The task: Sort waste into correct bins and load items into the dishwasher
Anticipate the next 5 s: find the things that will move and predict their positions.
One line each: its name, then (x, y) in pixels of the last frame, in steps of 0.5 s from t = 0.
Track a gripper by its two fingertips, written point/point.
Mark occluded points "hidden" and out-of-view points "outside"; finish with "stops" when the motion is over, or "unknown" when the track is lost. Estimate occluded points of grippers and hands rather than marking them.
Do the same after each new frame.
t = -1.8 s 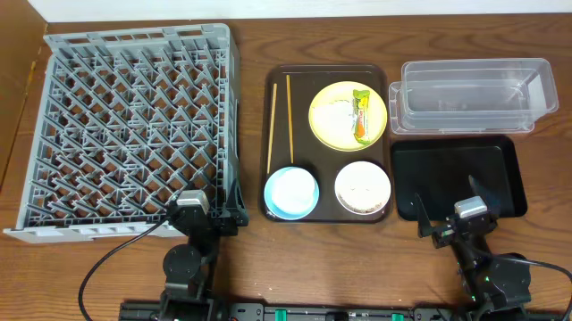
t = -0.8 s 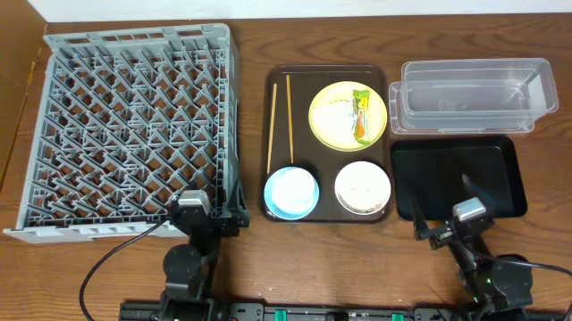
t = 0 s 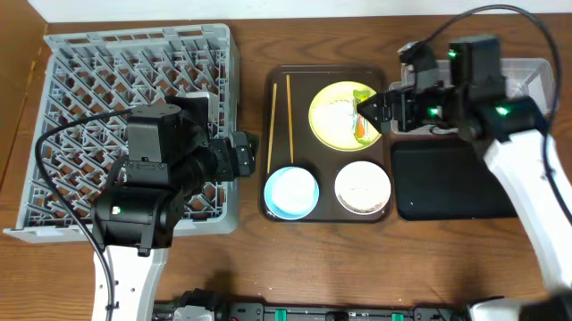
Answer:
green and yellow snack wrapper: (361, 116) (362, 118) (379, 55) (430, 84) (461, 101) stops
crumpled white napkin: (333, 119) (333, 119) (333, 119) (333, 119) (345, 111) (383, 98) (442, 106) stops
pinkish white bowl: (363, 187) (363, 187) (363, 187) (363, 187) (363, 187) (363, 187) (363, 187) (364, 187) (371, 177) (400, 157) (422, 152)
rice and food scraps: (363, 189) (363, 189) (363, 189) (363, 189) (363, 189) (363, 189) (363, 189) (364, 189) (365, 189) hidden (435, 184)
right gripper: (357, 107)/(375, 130) (356, 120)/(366, 120) (375, 64)/(384, 62) (343, 95)/(354, 102) (337, 108)/(347, 119) (376, 96)/(384, 106) (403, 111)/(423, 106) (344, 172)/(354, 136) (344, 176)/(354, 175) (392, 152)/(400, 158) (426, 149)/(432, 157)

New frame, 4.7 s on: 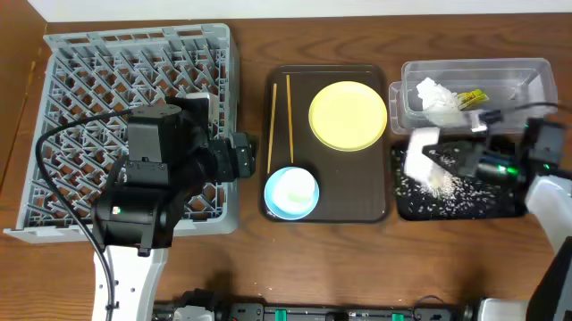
pinkish white bowl: (421, 153) (423, 152) (424, 149) (392, 168) (360, 187) (355, 177) (352, 183) stops
white cup: (293, 189) (293, 189) (293, 189) (293, 189) (293, 189) (293, 189) (329, 146) (335, 154) (326, 153) (308, 140) hidden
left gripper: (254, 143)/(254, 166) (254, 143)/(254, 166) (254, 143)/(254, 166) (255, 143)/(254, 166) (256, 143)/(255, 166) (250, 159)/(248, 187) (291, 130)/(288, 139) (318, 144)/(315, 147) (331, 159)/(324, 152) (287, 148)/(281, 147) (173, 172)/(165, 186)
right gripper: (424, 149)/(431, 156) (427, 150)/(433, 157) (428, 147)/(434, 154) (381, 171)/(390, 171) (334, 194)/(345, 187) (307, 181)/(316, 189) (346, 136)/(352, 144) (359, 128)/(360, 138) (353, 123)/(354, 137) (352, 117)/(351, 144) (329, 177)/(343, 200)

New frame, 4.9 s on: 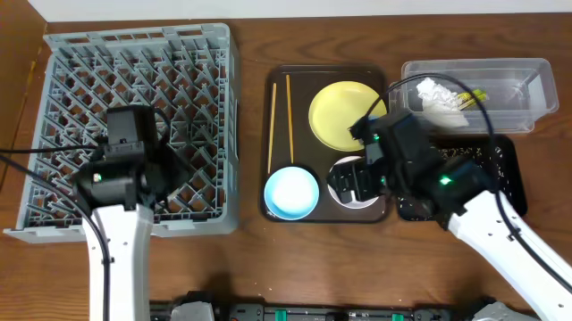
white cup: hidden (114, 198) (134, 207) hidden hidden hidden hidden hidden hidden hidden (134, 207)
left gripper: (186, 169)/(179, 180) (123, 183)/(109, 210) (134, 169)/(114, 210) (172, 165)/(159, 200) (211, 160)/(204, 189) (249, 156)/(249, 178) (249, 156)/(249, 178) (249, 156)/(249, 178) (277, 156)/(275, 175) (305, 156)/(300, 172) (333, 156)/(325, 169)
right gripper: (329, 177)/(343, 200) (329, 177)/(341, 202) (331, 177)/(342, 202) (339, 165)/(350, 191) (347, 154)/(358, 181) (356, 143)/(366, 171) (436, 180)/(493, 178) stops

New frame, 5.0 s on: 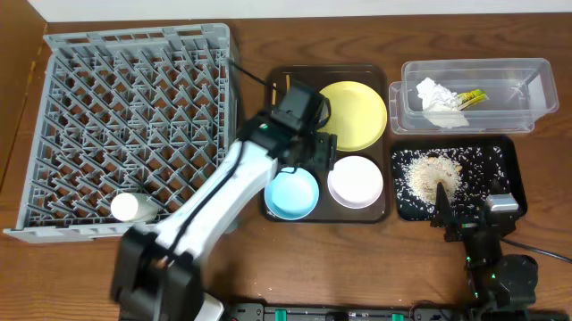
pinkish white bowl: (355, 182) (301, 149) (247, 115) hidden (197, 110) (197, 108) (184, 93) (188, 83) (177, 82) (174, 85) (189, 91)
left gripper: (333, 156)/(325, 169) (295, 128)/(286, 139) (256, 99)/(247, 109) (213, 86)/(204, 92) (181, 103)/(176, 109) (191, 118)/(184, 123) (175, 106)/(169, 112) (184, 85)/(178, 89) (163, 83)/(167, 89) (155, 85)/(163, 89) (176, 91)/(183, 96)

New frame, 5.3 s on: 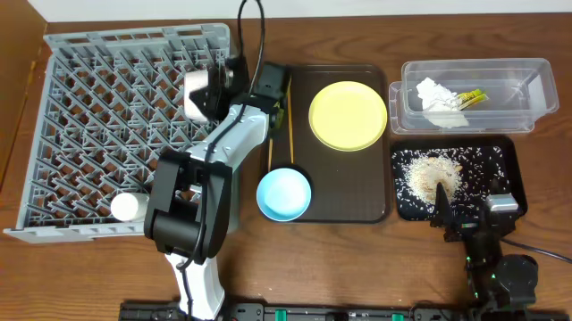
light blue bowl: (283, 194) (283, 194) (302, 193) (333, 191) (315, 166) (212, 146) (158, 142) (163, 143) (171, 144) (189, 148) (206, 157)
left gripper: (189, 95)/(197, 100) (232, 127)/(232, 142) (283, 162)/(278, 176) (313, 179)/(306, 188) (296, 167)/(288, 174) (204, 143)/(204, 152) (154, 136)/(160, 146) (153, 140)/(159, 148) (156, 142)/(163, 150) (198, 141)/(200, 147) (290, 136)/(274, 135)

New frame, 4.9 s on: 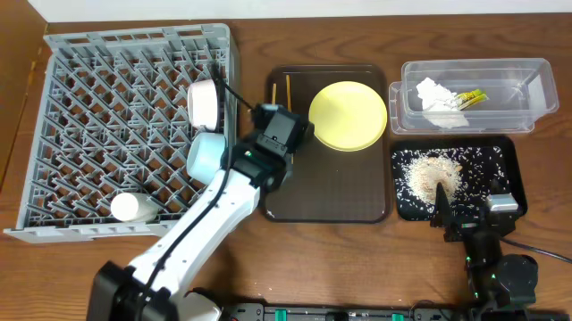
wooden chopstick: (290, 119) (290, 119) (292, 119) (225, 108) (158, 109) hidden hidden (171, 140) stops
wooden chopstick: (272, 128) hidden (272, 128) (272, 128) (272, 128) (272, 128) (272, 128) (272, 128) (276, 129) (277, 132) (236, 108)
left gripper: (288, 138)/(273, 138) (298, 126)/(281, 124) (296, 122)/(288, 122) (229, 113)/(223, 113) (163, 116)/(156, 116) (174, 129)/(166, 129) (240, 120)/(225, 120) (282, 128)/(266, 126) (279, 129)/(273, 129) (280, 131)/(275, 131) (239, 112)/(233, 112)

